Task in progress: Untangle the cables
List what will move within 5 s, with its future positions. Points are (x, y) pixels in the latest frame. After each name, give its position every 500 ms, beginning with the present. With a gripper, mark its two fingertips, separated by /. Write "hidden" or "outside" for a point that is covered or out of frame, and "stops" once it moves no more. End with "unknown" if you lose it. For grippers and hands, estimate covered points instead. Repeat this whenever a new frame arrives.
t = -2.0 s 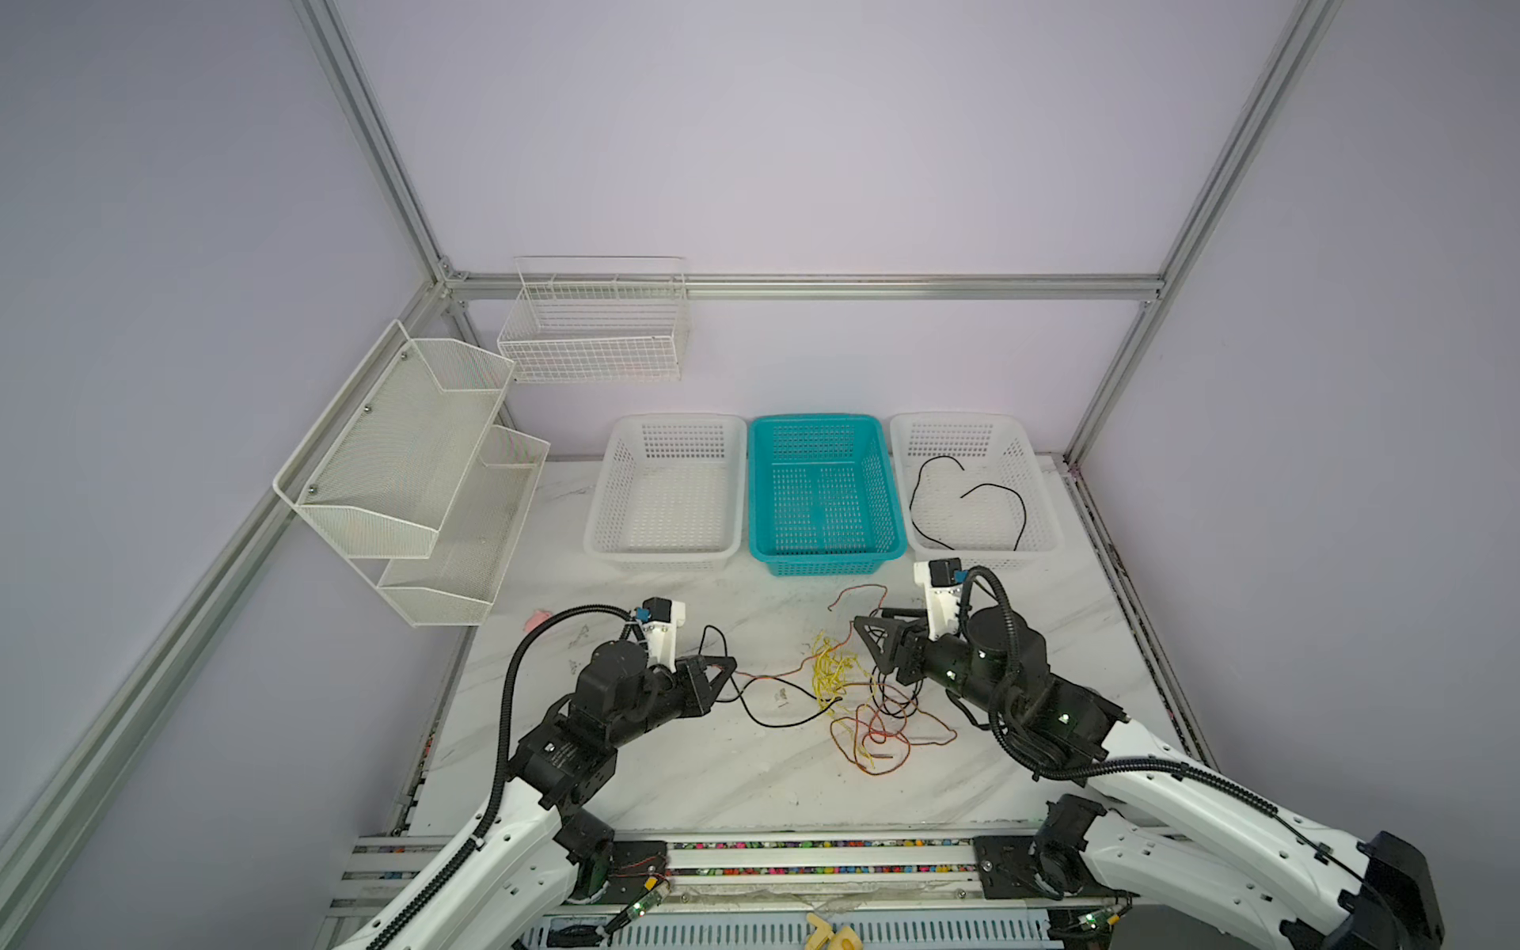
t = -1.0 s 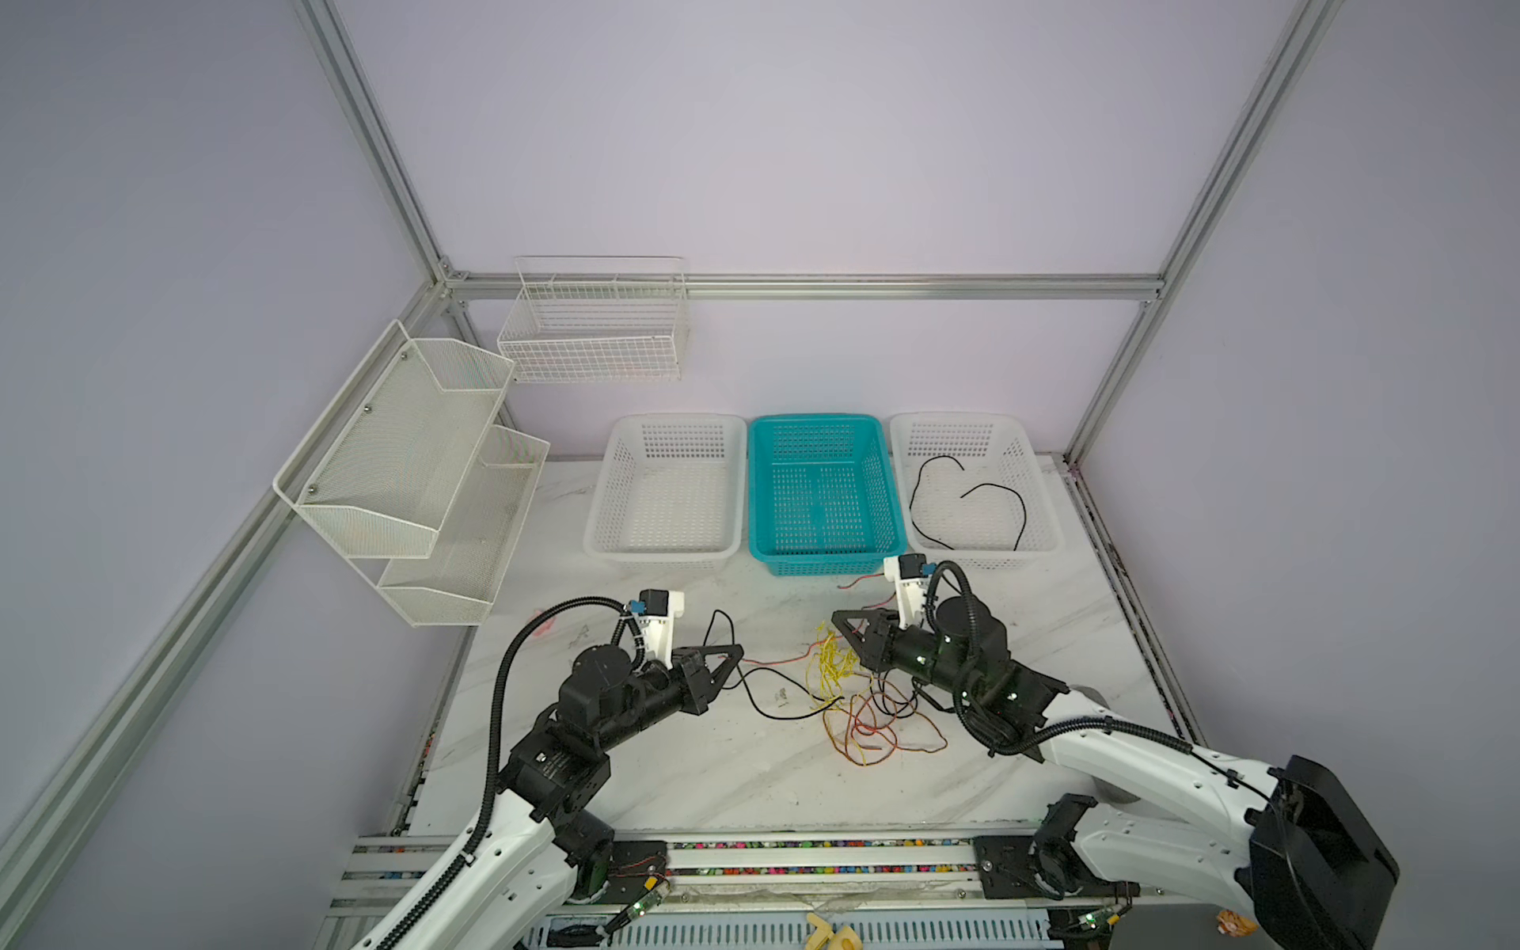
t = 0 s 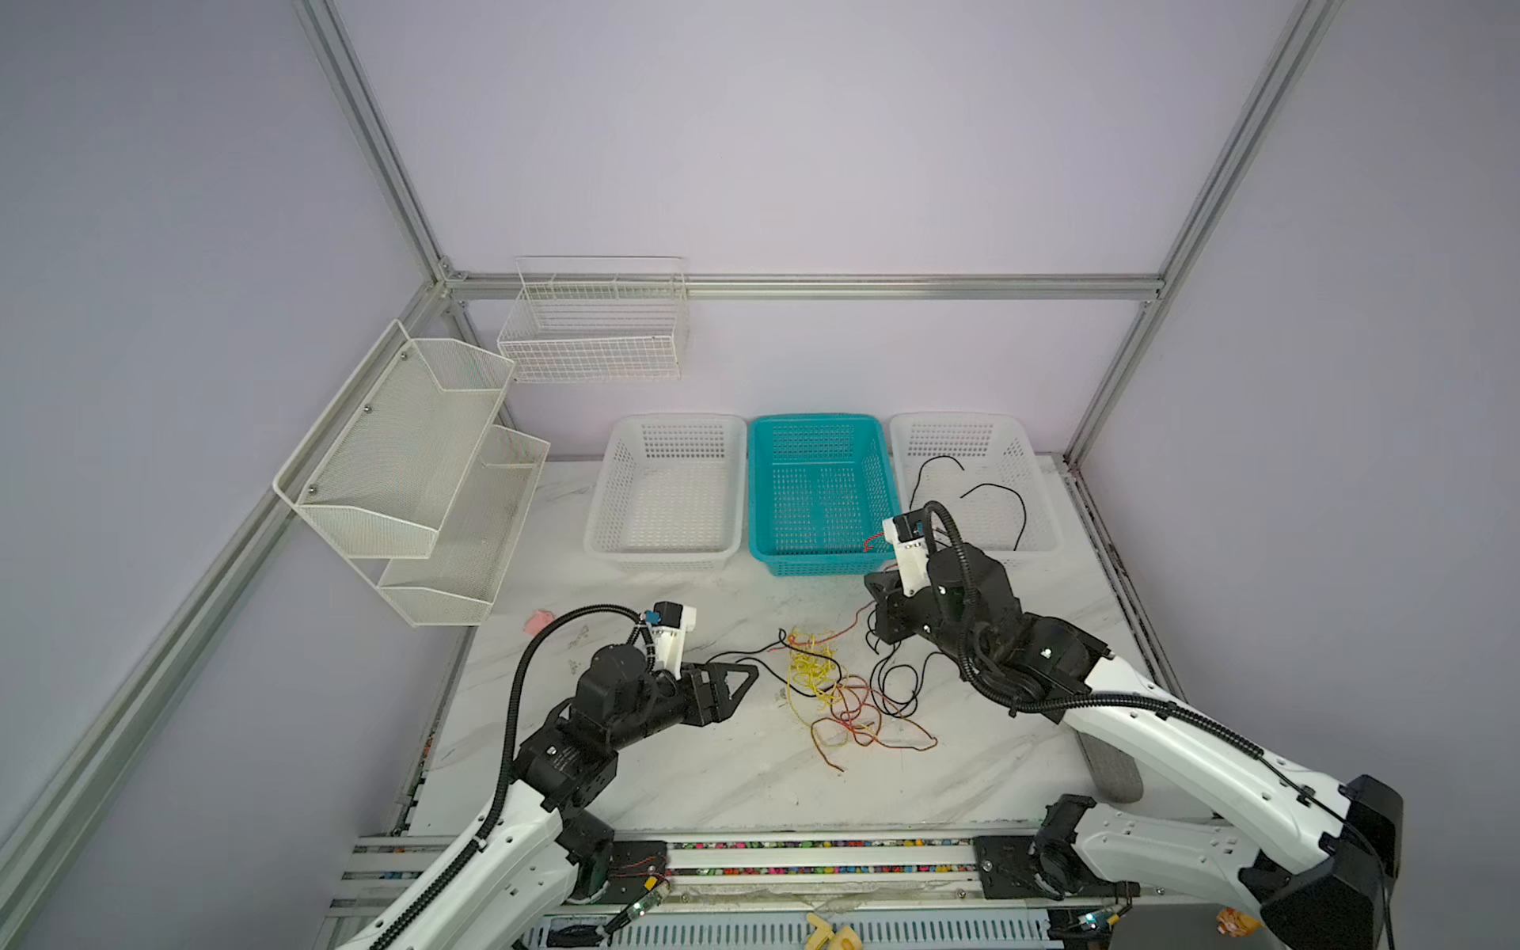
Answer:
short red cable: (860, 603) (850, 629) (860, 610) (835, 568) (807, 503) (827, 491) (837, 491) (834, 501) (824, 525) stops
long black cable: (769, 665) (765, 670) (760, 703) stops
yellow cable: (812, 672) (798, 693) (784, 708) stops
robot's left gripper: (725, 670)/(756, 671) (735, 673)/(766, 671) (744, 677)/(775, 676) (705, 661)/(754, 658) (633, 607)/(701, 609) (592, 612)/(665, 608) stops
robot's right gripper: (867, 579)/(868, 579) (852, 596)/(853, 596) (876, 574)/(877, 573) (857, 532)/(857, 532) (821, 467)/(822, 467) (858, 451)/(858, 451) (864, 458)/(864, 458) (853, 466)/(853, 466) (828, 495)/(830, 495) (814, 500)/(835, 495) (821, 491)/(849, 485)

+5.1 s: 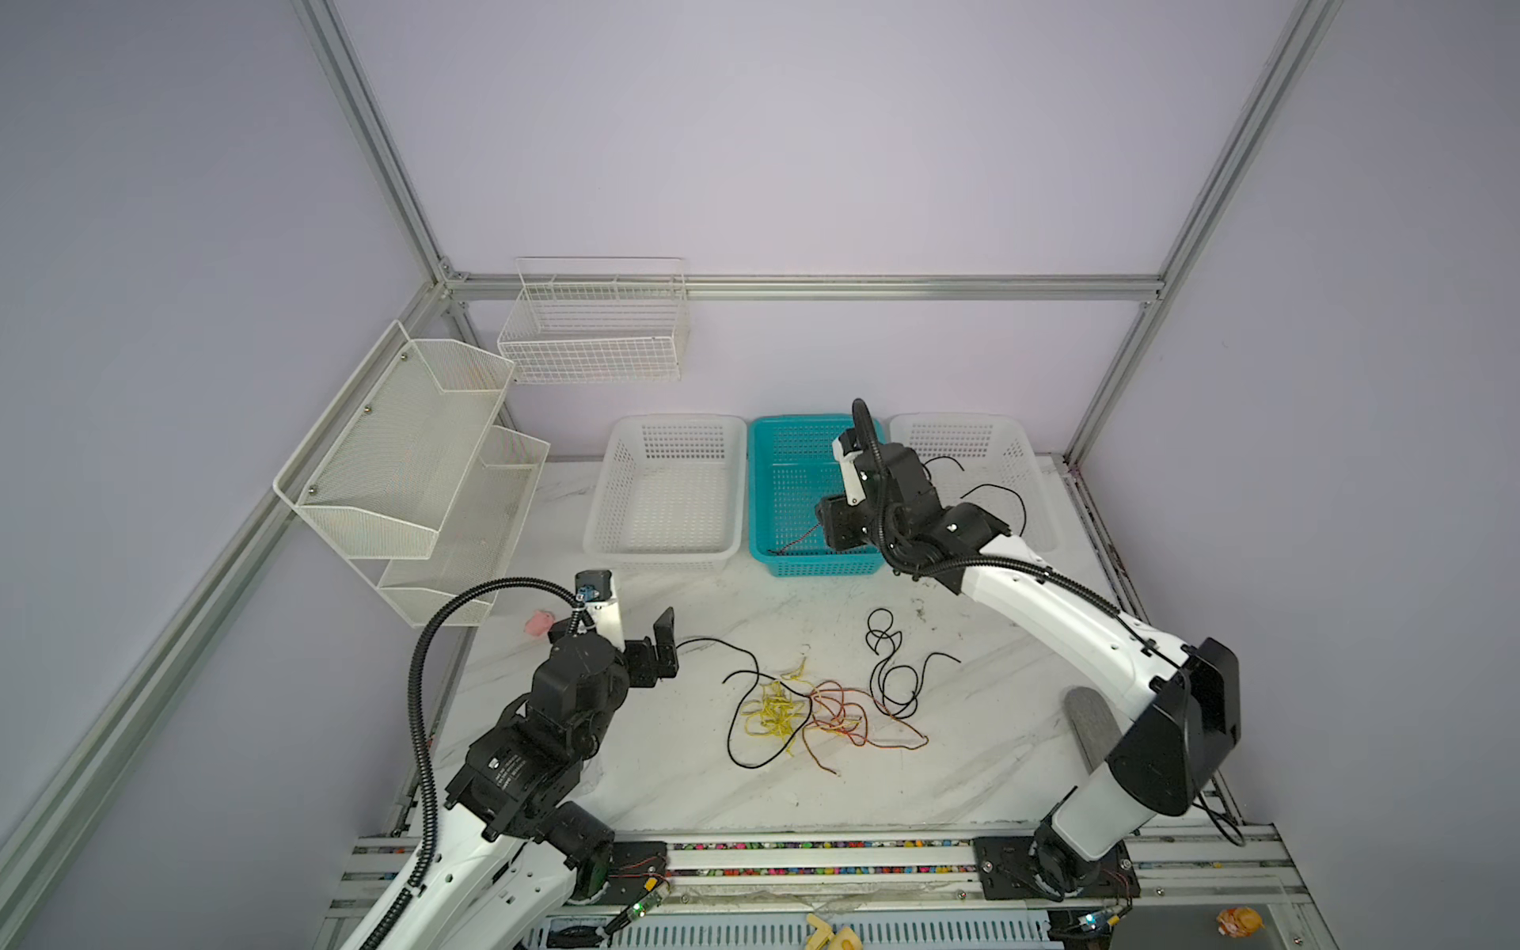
coiled black cable: (898, 665) (898, 665) (898, 665) (897, 631) (913, 560) (927, 511) (949, 490) (971, 489) (955, 506) (938, 511) (938, 511)
robot's left gripper: (600, 610)/(672, 612) (636, 618)/(703, 629) (642, 622)/(707, 635) (645, 623)/(709, 637) (646, 624)/(711, 637) (648, 625)/(712, 639) (651, 626)/(715, 640) (653, 627)/(716, 641) (655, 627)/(718, 642) (657, 630)/(719, 645) (621, 641)/(690, 645)
robot's right gripper: (818, 509)/(846, 502) (851, 639)/(877, 631) (873, 631)/(898, 629) (879, 621)/(880, 621) (917, 533)/(917, 533) (940, 476)/(940, 476) (959, 448)/(959, 448) (998, 441)/(999, 442) (976, 453)/(982, 456) (919, 452)/(943, 459) (758, 610)/(779, 596)

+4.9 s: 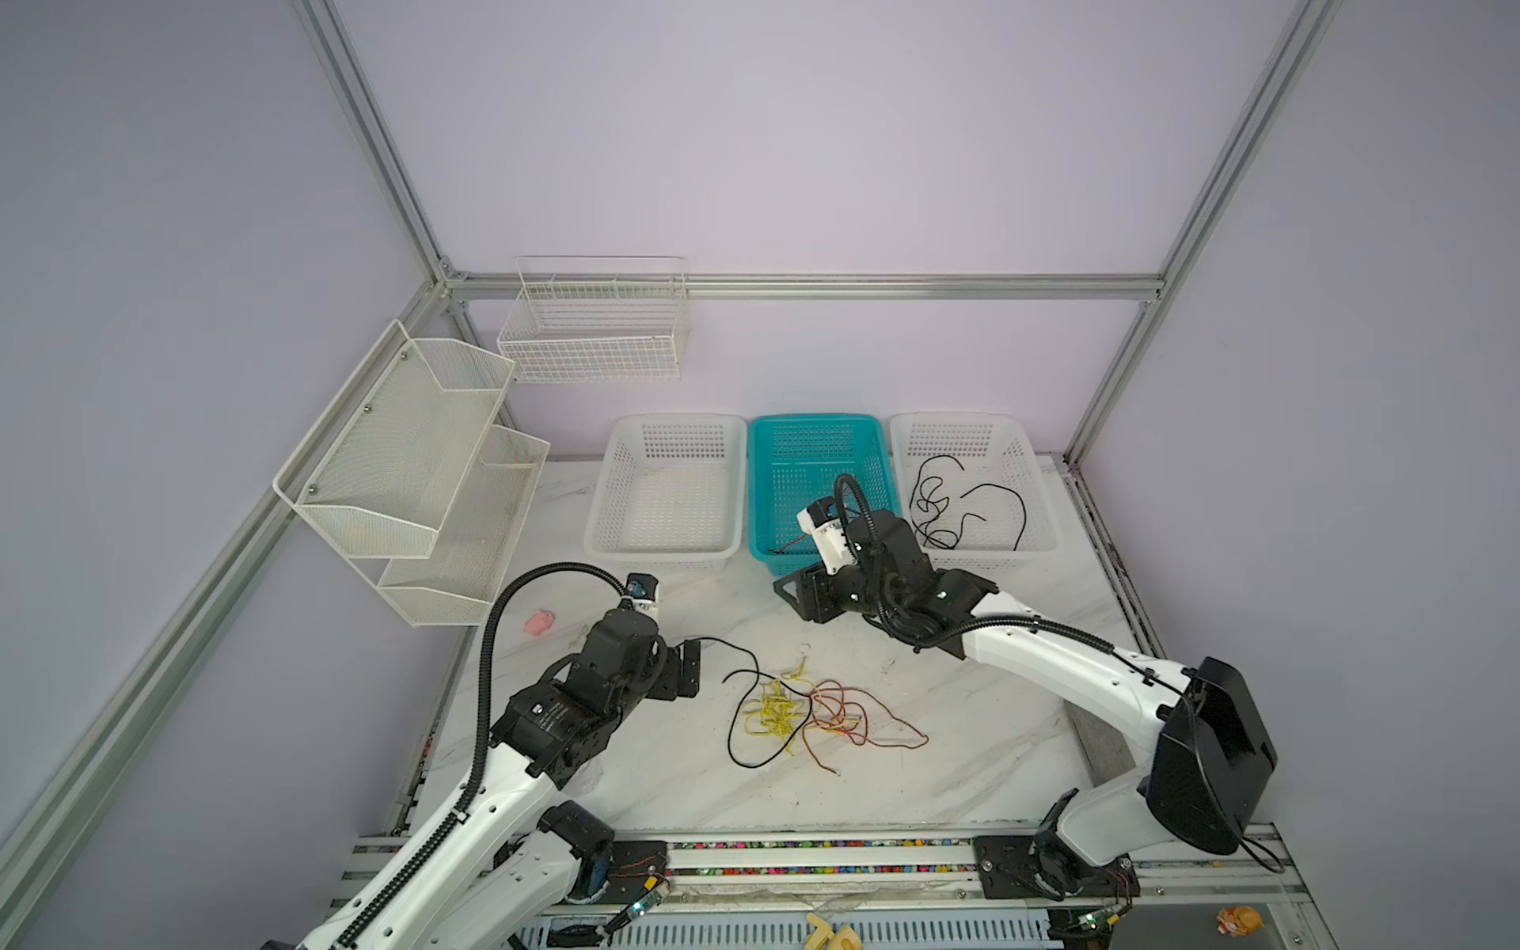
long black cable: (758, 701) (758, 701) (758, 701) (755, 695) (743, 667) (765, 537) (868, 439) (988, 373) (973, 381) (969, 444) (959, 480)
robot's left gripper: (631, 640)/(697, 647) (594, 634)/(666, 630) (593, 633)/(665, 630) (595, 633)/(666, 631) (596, 634)/(667, 631) (600, 634)/(670, 632) (607, 635)/(676, 635) stops
robot's right gripper: (776, 587)/(798, 576) (719, 672)/(739, 651) (710, 647)/(732, 627) (717, 639)/(717, 639) (719, 584)/(719, 584) (771, 449)/(771, 448) (936, 303)/(937, 302) (1057, 258)/(1058, 258) (1059, 266)/(1060, 266) (1043, 349)/(1044, 349) (1015, 421)/(1016, 422)

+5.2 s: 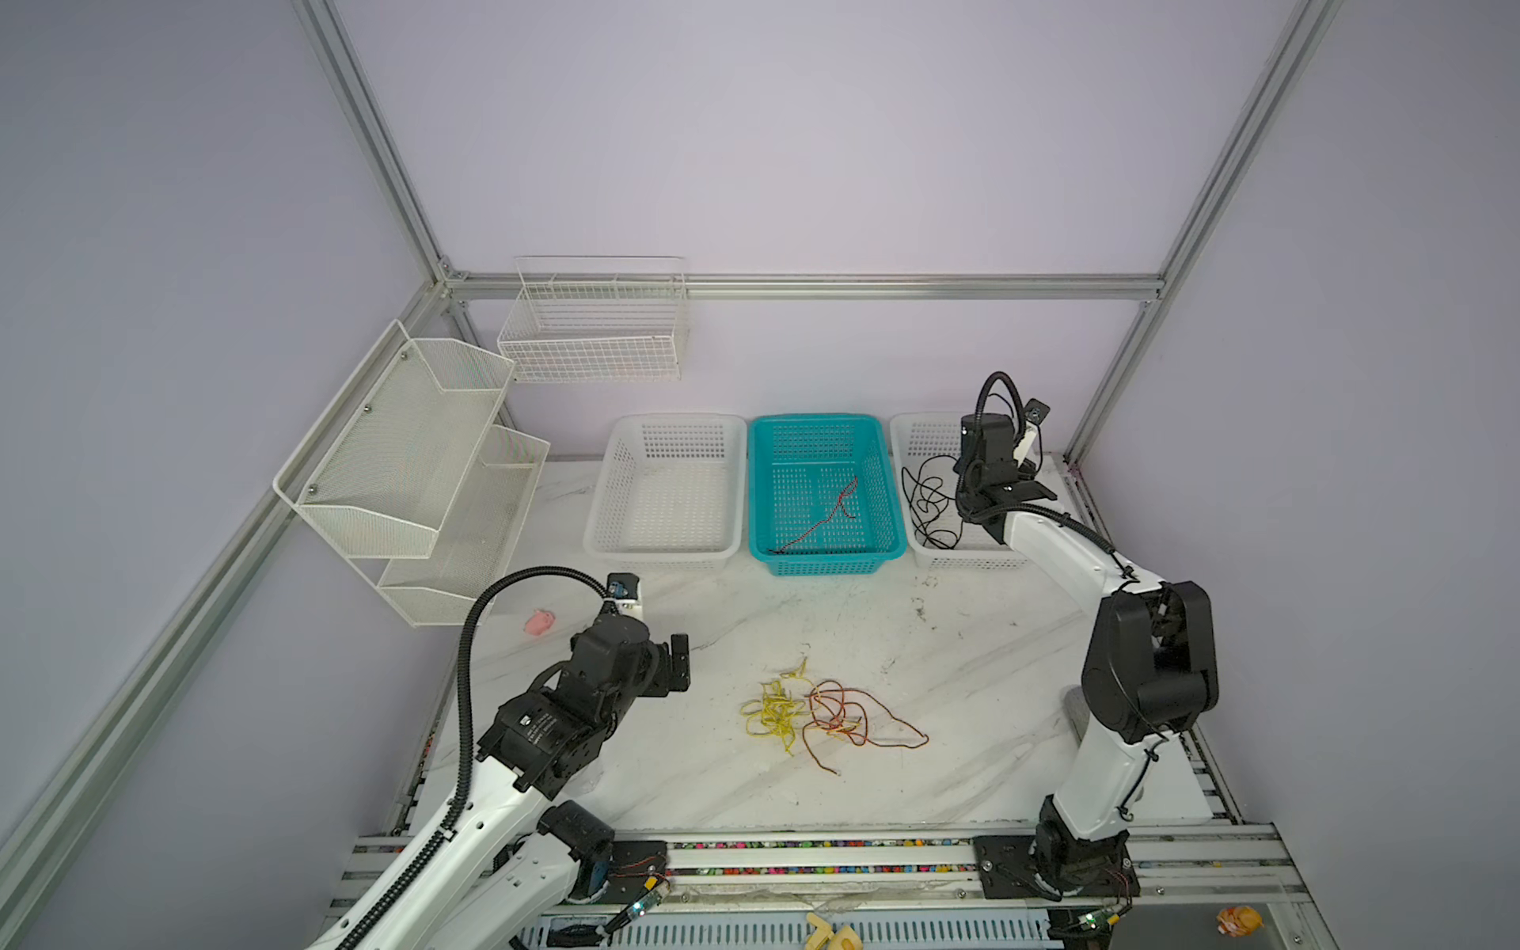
yellow cable: (779, 708) (779, 708) (779, 708) (779, 708) (779, 708) (780, 708) (783, 709) (789, 707) (799, 689) (781, 661) (785, 671)
robot's left gripper: (615, 637)/(684, 639) (618, 638)/(686, 641) (622, 639)/(689, 643) (630, 642)/(696, 648) (683, 676)/(741, 678) (743, 714)/(777, 714) (759, 721)/(775, 721) (764, 714)/(766, 714) (733, 691)/(736, 691) (698, 673)/(700, 672) (724, 684)/(726, 684)
robot's right gripper: (1006, 451)/(1006, 452) (1034, 486)/(1034, 487) (1020, 500)/(1030, 510) (996, 459)/(1018, 477) (868, 564)/(891, 565) (798, 669)/(817, 657) (801, 690)/(815, 681) (826, 666)/(826, 666) (916, 620)/(916, 620) (929, 621)/(930, 621) (902, 612)/(915, 613)

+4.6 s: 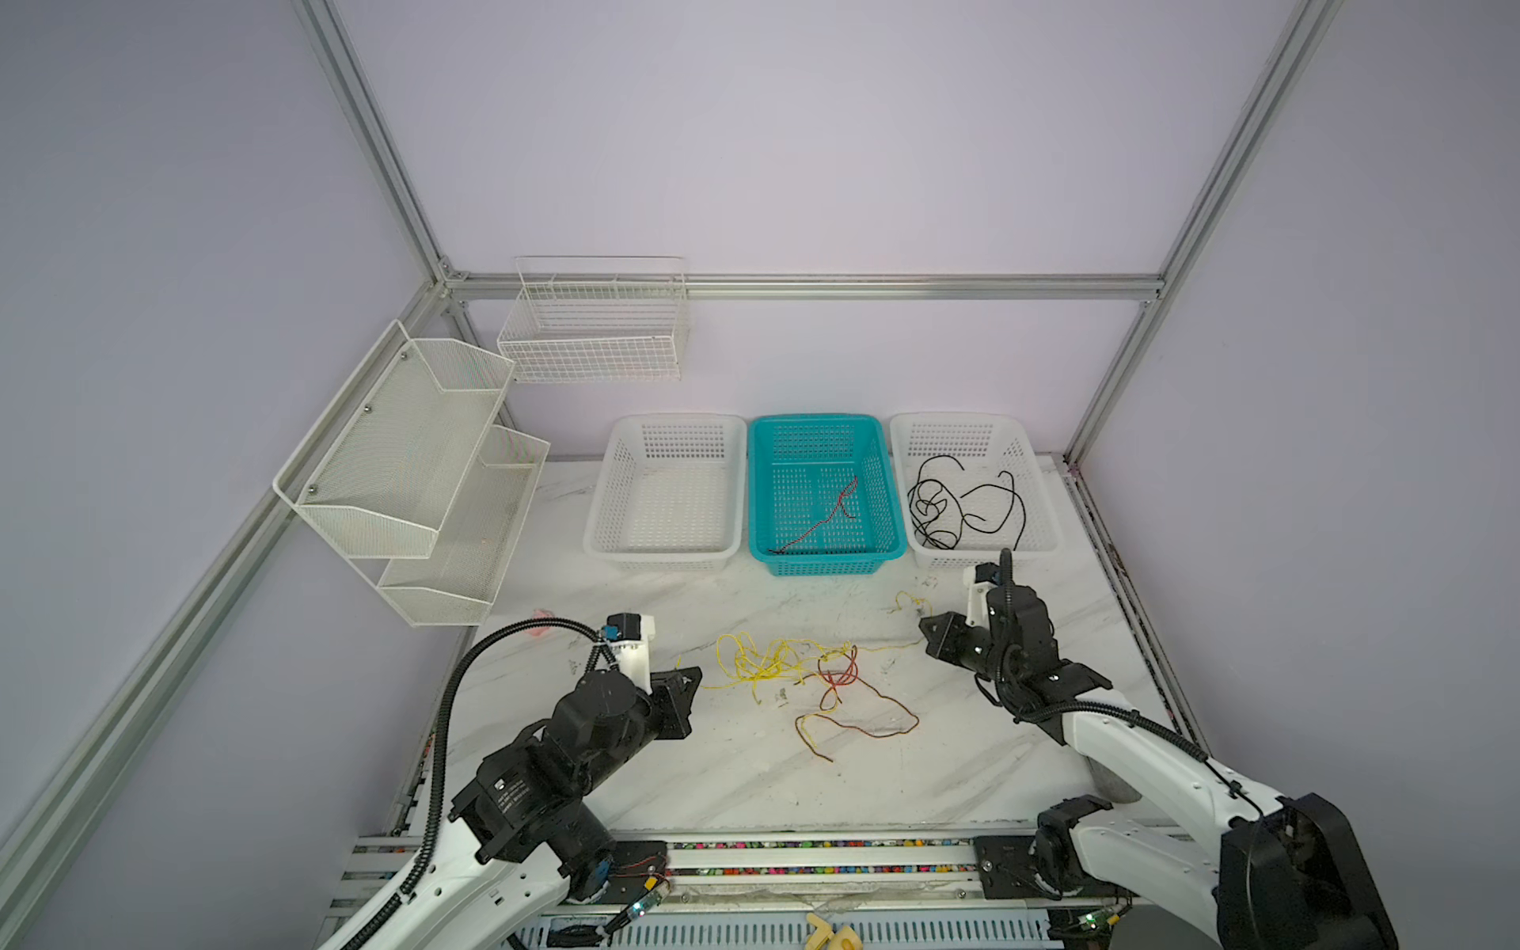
long red cable: (848, 698) (842, 688) (841, 686) (852, 675) (848, 644) (812, 626) (769, 635) (773, 637) (775, 638) (766, 634) (764, 632)
yellow cable: (777, 660) (787, 674) (794, 671) (794, 664) (804, 660) (817, 657) (827, 661) (820, 684) (812, 698) (801, 674) (799, 647)
robot's left gripper: (696, 673)/(698, 673) (730, 682)/(732, 682) (747, 674)/(749, 674) (744, 668)/(746, 668) (707, 668)/(709, 668) (675, 661)/(678, 661) (648, 656)/(650, 656) (686, 653)/(689, 653) (695, 639)/(697, 640) (696, 635)/(698, 635) (688, 623)/(689, 623)
robot's right gripper: (927, 623)/(928, 623) (883, 620)/(897, 618) (790, 686)/(806, 675) (811, 668)/(813, 667) (870, 631)/(871, 631) (900, 632)/(900, 632) (924, 627)/(925, 627) (922, 604)/(938, 607) (848, 651)/(865, 647) (821, 652)/(839, 645) (825, 660)/(841, 651)

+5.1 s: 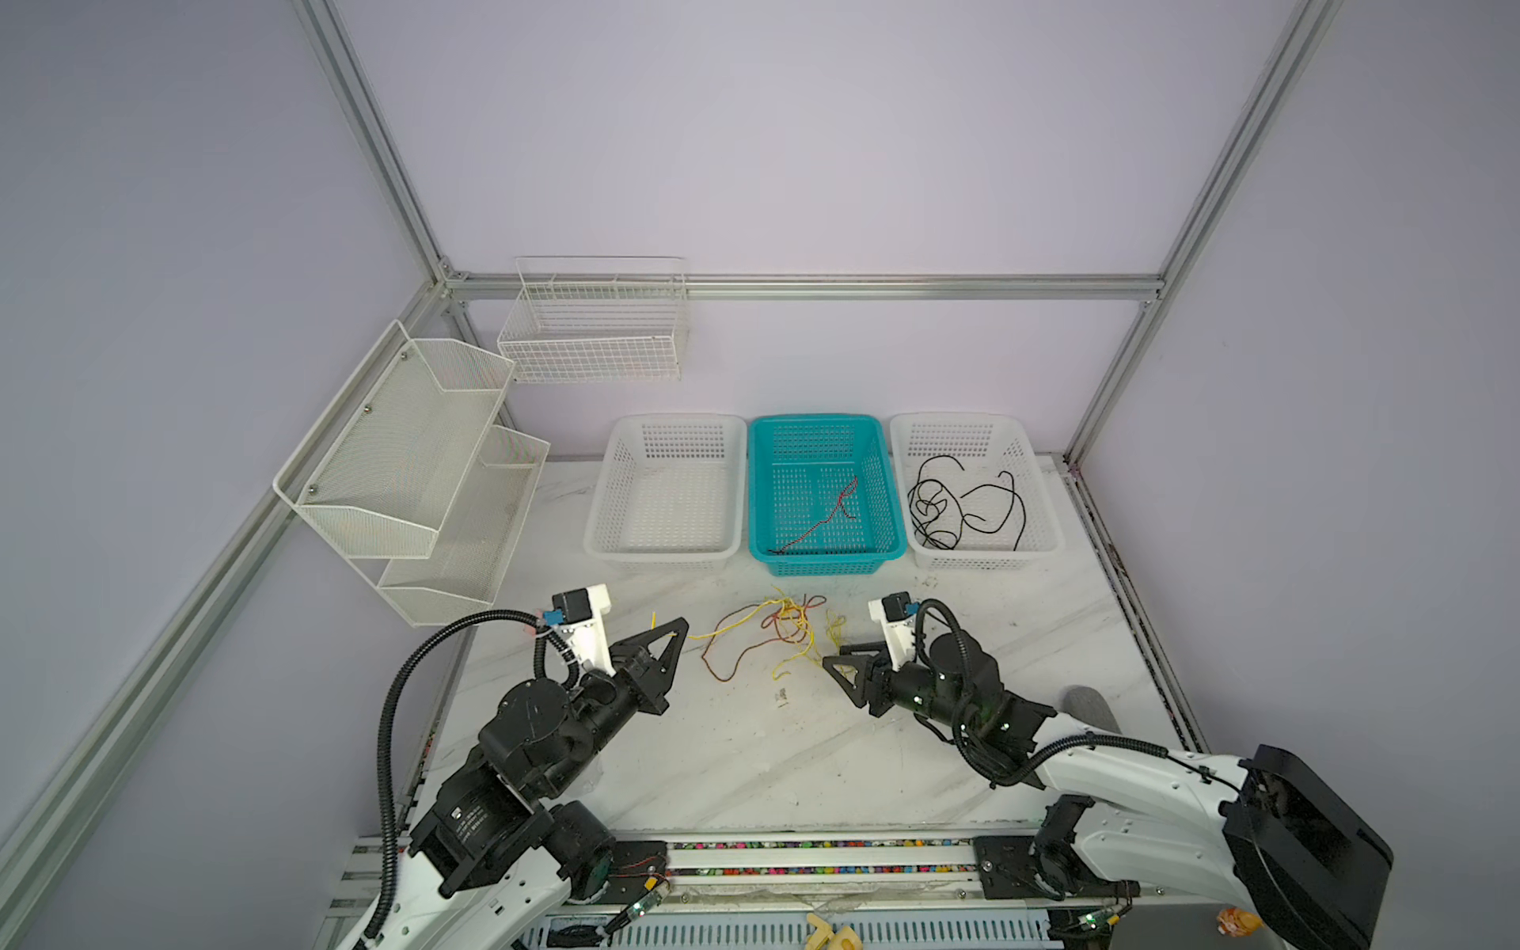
long red cable: (765, 632) (761, 632) (762, 634) (762, 634) (762, 634) (753, 627) (770, 680) (795, 700) (797, 696) (802, 695) (831, 708)
yellow cable: (800, 641) (797, 641) (794, 647) (796, 650) (800, 653) (832, 646) (838, 645) (853, 642) (857, 637) (862, 636) (874, 629)
robot's left gripper: (685, 622)/(687, 622) (680, 623)/(682, 622) (680, 629)/(682, 629) (676, 636)/(677, 636) (645, 650)/(647, 650) (597, 650)/(599, 649) (626, 645)/(629, 645) (699, 654)/(701, 654) (730, 656)/(733, 656) (722, 655)/(759, 658) (733, 647)/(778, 661)
robot's right gripper: (825, 662)/(841, 652) (844, 659)/(864, 654) (818, 628)/(842, 623) (820, 625)/(835, 622) (873, 610)/(873, 610) (970, 610)/(971, 610) (1003, 604)/(1003, 604) (993, 576)/(993, 576) (932, 575)/(932, 575) (922, 548)/(922, 548) (904, 536)/(905, 536)

